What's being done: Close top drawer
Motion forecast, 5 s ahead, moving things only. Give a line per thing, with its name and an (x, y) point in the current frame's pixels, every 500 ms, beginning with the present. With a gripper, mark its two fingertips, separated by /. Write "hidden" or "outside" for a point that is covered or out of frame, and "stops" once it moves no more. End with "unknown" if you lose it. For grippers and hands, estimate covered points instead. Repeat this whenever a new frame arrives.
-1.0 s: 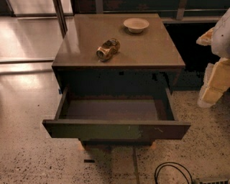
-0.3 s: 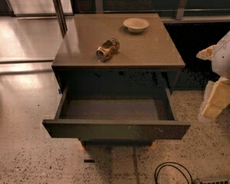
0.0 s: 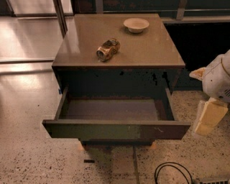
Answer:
robot gripper: (190, 75)/(195, 135) (182, 101)/(184, 139) (180, 116)/(180, 125) (173, 128)/(173, 135) (165, 139)/(166, 144) (160, 147)/(161, 151) (158, 147)/(160, 151) (151, 147)/(152, 151) (132, 146)/(132, 149) (121, 142)/(121, 146) (118, 141)/(119, 144)

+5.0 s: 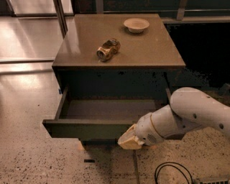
dark gray drawer: (116, 112) (116, 112) (116, 112) (116, 111) (116, 109) (117, 107) (117, 100) (117, 98) (117, 98) (117, 96) (117, 91)
robot gripper: (118, 141)/(119, 144) (114, 138)/(114, 141) (113, 137)/(113, 140) (112, 133)/(112, 136) (111, 128)/(111, 130) (113, 123)/(113, 125) (117, 113)/(116, 116) (116, 114)/(115, 116) (112, 115)/(111, 117) (114, 109)/(114, 112) (119, 105)/(119, 108)

